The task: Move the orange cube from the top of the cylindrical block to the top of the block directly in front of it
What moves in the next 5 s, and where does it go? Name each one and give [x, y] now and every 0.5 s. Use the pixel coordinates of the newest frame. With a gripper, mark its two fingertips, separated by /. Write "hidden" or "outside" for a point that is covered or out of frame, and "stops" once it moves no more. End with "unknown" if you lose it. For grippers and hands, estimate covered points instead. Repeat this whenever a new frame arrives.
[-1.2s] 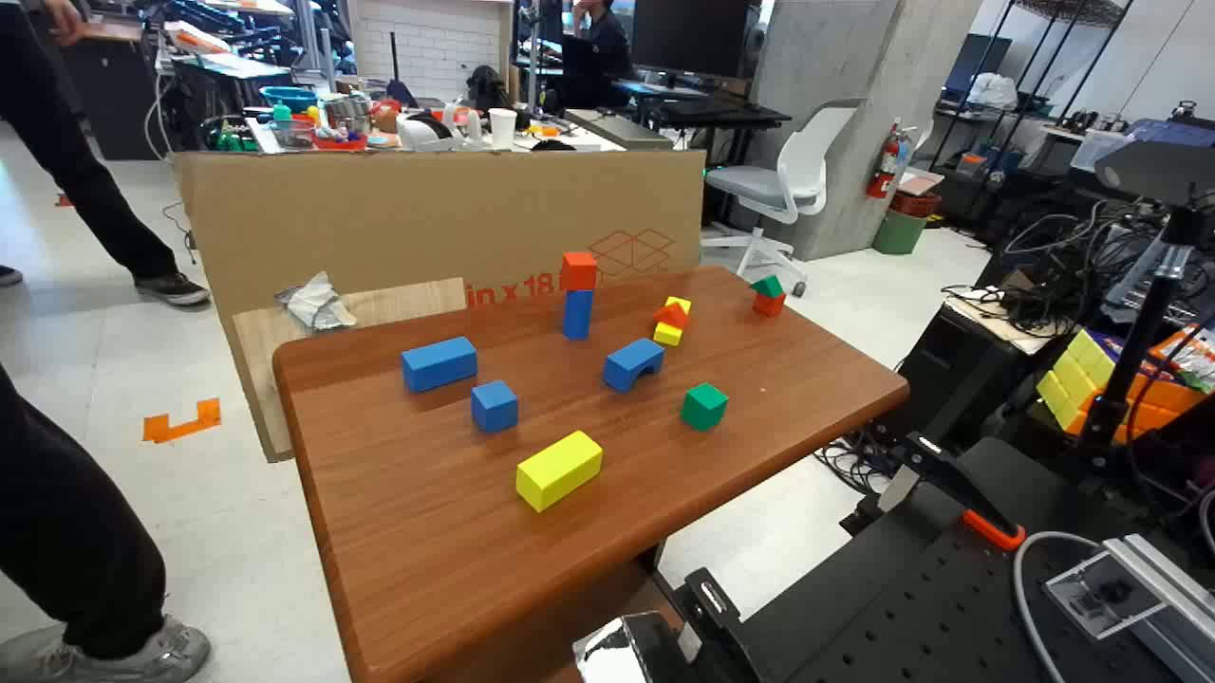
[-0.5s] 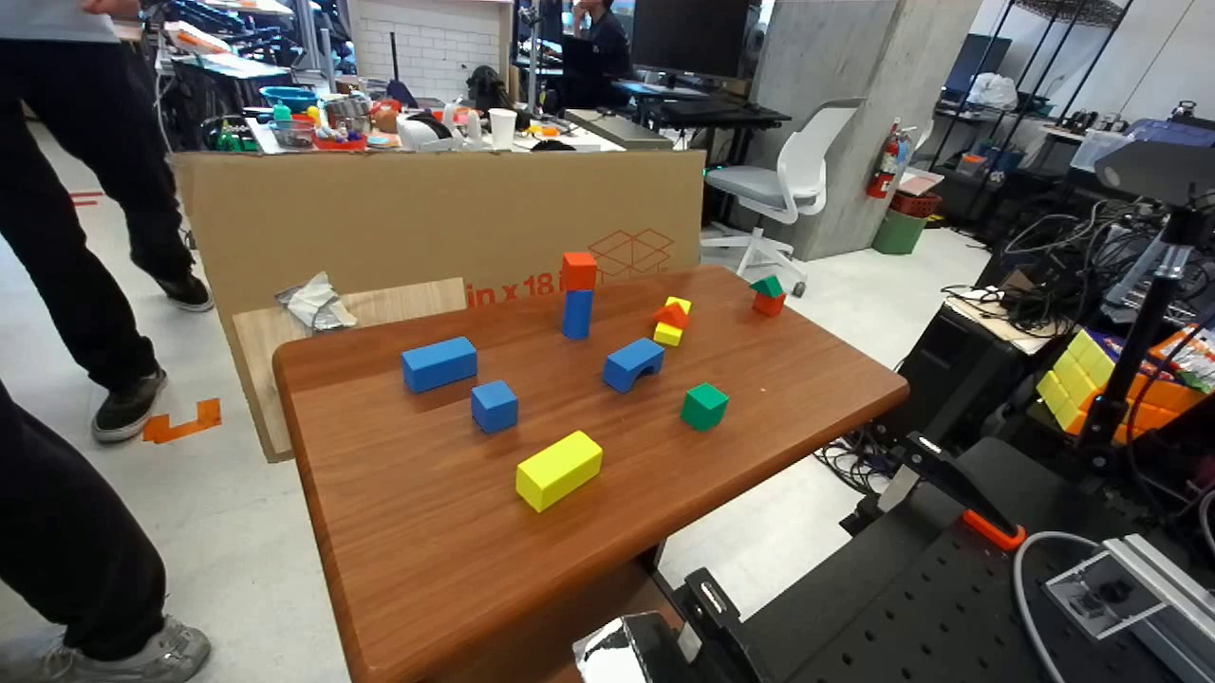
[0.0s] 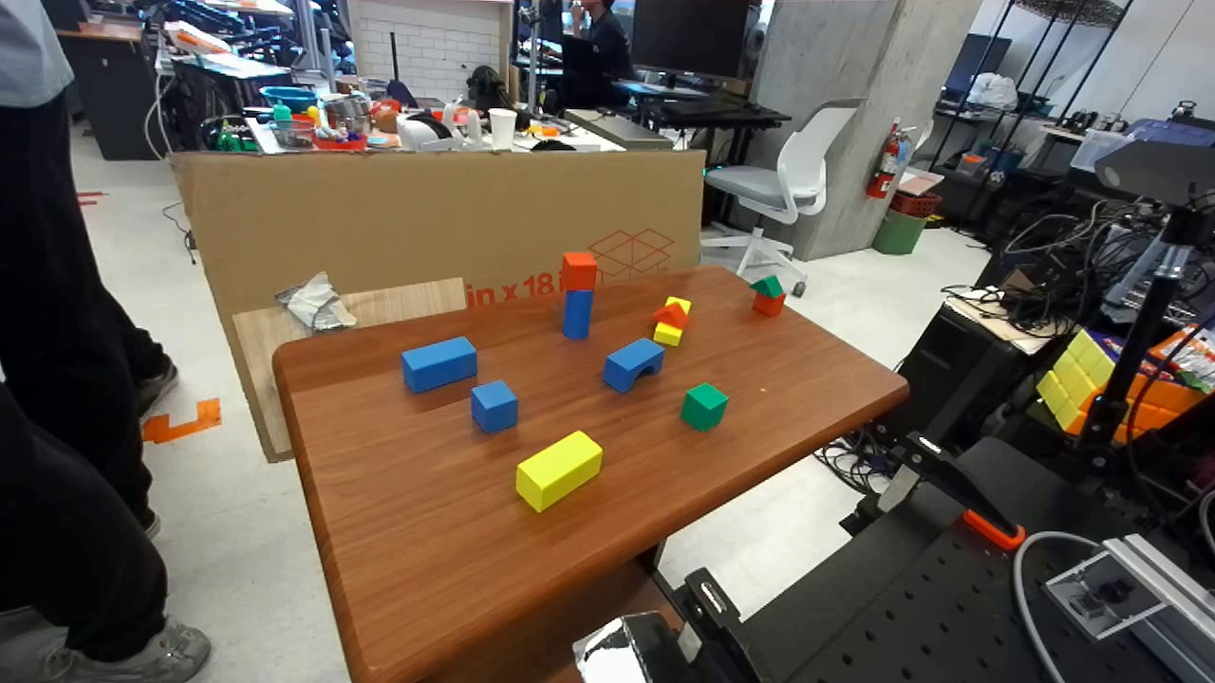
gripper: outside outside outside [622, 17]/outside [617, 81]/[509, 63] [619, 132]/[523, 125] [631, 174]/[543, 173] [634, 199]/[548, 202] [622, 227]/[540, 232] [613, 236]/[534, 243] [613, 248]/[535, 256]

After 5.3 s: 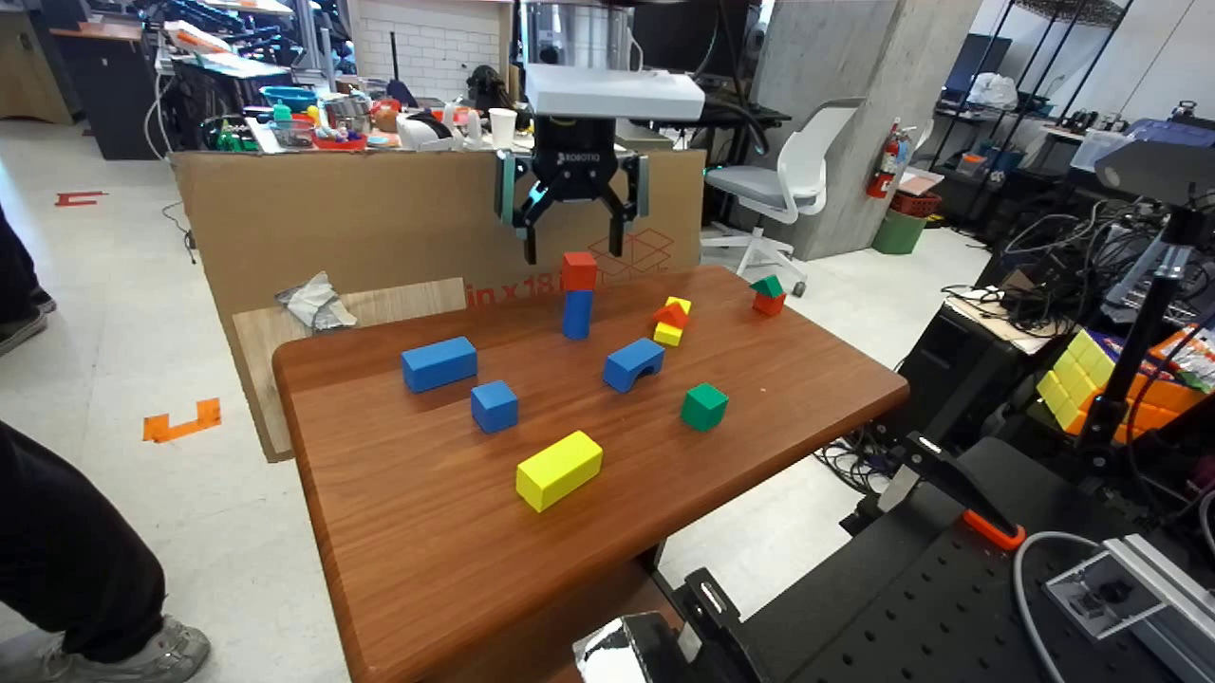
orange cube: [579, 271] [577, 271] [569, 260] [580, 260] [606, 286] [640, 313] [657, 324] [647, 325] [642, 338] stops
gripper: [614, 254]/[536, 262] [596, 270]/[555, 275] [581, 259]/[553, 262] [587, 255]/[558, 258] [617, 286]/[588, 290] [646, 314]/[621, 322] [663, 320]/[641, 332] [651, 322]/[630, 333] [647, 332]/[627, 344] [650, 329]/[624, 344] [660, 315]/[604, 347]

